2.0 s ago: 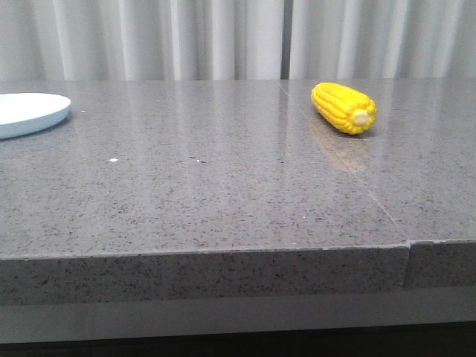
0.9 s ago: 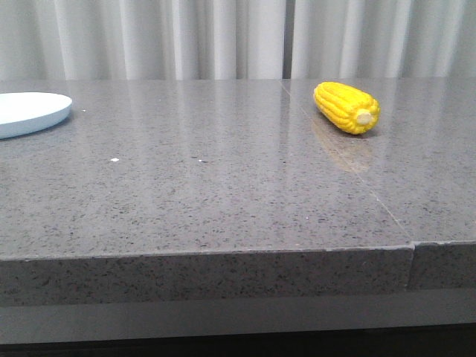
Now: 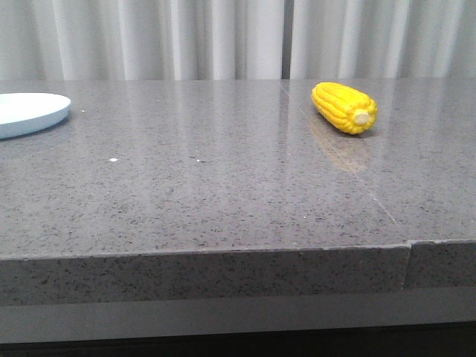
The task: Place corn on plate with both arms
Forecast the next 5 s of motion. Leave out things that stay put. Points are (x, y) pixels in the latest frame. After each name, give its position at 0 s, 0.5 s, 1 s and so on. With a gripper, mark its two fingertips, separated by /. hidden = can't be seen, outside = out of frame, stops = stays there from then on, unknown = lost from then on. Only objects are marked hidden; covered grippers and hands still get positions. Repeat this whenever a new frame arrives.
light blue plate: (3, 115) (3, 115) (3, 115) (3, 115) (3, 115) (3, 115) (6, 114) (36, 100) (113, 88) (196, 112) (197, 125)
robot's left gripper: outside outside outside outside outside outside outside outside (70, 41)/(71, 40) (146, 76)/(146, 76) (124, 71)/(150, 62)

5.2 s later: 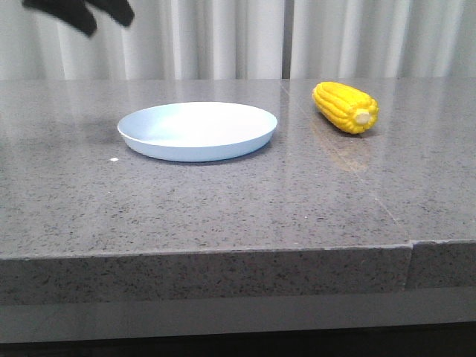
yellow corn cob: (344, 108) (344, 108) (344, 108) (344, 108) (344, 108) (347, 108) (347, 72) (261, 56) (228, 72) (213, 97) (203, 115)
robot's right gripper: outside outside outside outside (364, 67)/(415, 67) (321, 114)/(362, 111) (328, 84)/(357, 82) (233, 49)/(267, 51) (179, 118)/(214, 123) (198, 37)/(252, 42) outside

